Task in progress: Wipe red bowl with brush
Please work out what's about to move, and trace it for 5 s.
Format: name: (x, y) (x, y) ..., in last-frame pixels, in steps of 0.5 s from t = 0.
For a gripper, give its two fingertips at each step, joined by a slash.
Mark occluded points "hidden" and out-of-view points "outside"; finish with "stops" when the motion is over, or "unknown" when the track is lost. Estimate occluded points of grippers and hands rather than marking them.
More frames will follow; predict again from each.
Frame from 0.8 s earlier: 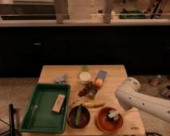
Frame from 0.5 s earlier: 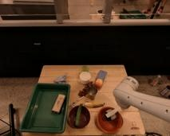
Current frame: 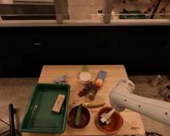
white brush with black bristles: (109, 116) (113, 123) (115, 117) (117, 112) (111, 110) (106, 117) (113, 118) (117, 116) (114, 110) (110, 114) (110, 120)
robot's right gripper: (116, 111)/(115, 110) (120, 118)/(119, 117) (125, 118)/(124, 117) (123, 109)/(122, 108) (118, 107)/(117, 106) (113, 112)/(112, 111) (120, 116)/(119, 115) (124, 113)/(123, 112) (121, 107)/(120, 106) (114, 107)/(114, 107) (114, 116)/(113, 115)

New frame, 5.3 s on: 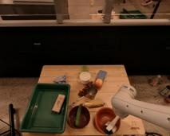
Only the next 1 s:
white brush with black bristles: (114, 123) (118, 118) (115, 112)
robot's right gripper: (119, 118)/(118, 117) (124, 115)/(122, 114) (121, 109)/(120, 108)

